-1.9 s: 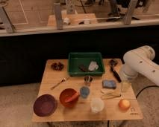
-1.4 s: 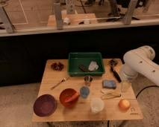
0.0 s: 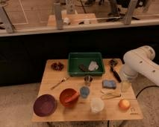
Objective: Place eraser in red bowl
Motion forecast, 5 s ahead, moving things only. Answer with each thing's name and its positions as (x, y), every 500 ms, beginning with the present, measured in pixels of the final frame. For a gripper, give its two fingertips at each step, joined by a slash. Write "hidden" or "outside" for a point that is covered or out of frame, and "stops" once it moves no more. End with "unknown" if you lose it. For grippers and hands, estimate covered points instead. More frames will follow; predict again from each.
robot's right gripper: (123, 92)/(118, 74) (123, 92)/(118, 74) (121, 90)/(117, 72) (105, 76)/(105, 61) (103, 75)/(103, 60) (95, 69)/(100, 56) (92, 65)/(98, 53) (88, 66)/(95, 55) (78, 69)/(86, 59) (74, 69)/(83, 61) (74, 69)/(84, 61)

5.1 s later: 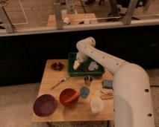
black eraser: (84, 68) (84, 68) (84, 68) (84, 68) (85, 68) (86, 67) (87, 65) (87, 70) (86, 71) (78, 77) (71, 88)
robot's right gripper: (75, 69)/(84, 60) (75, 68)/(84, 59) (76, 71)/(85, 62) (78, 70)/(83, 66) (80, 68)/(81, 67) (81, 63)/(81, 63) (82, 60)/(82, 60) (81, 65)/(81, 65) (80, 66)/(80, 66) (71, 72)/(71, 72) (62, 84)/(62, 83)

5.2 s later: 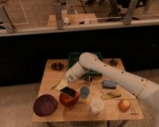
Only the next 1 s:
black eraser: (68, 92) (67, 95) (67, 96)
robot's right gripper: (59, 86)/(60, 85) (57, 93)/(60, 88) (56, 97)/(61, 86)

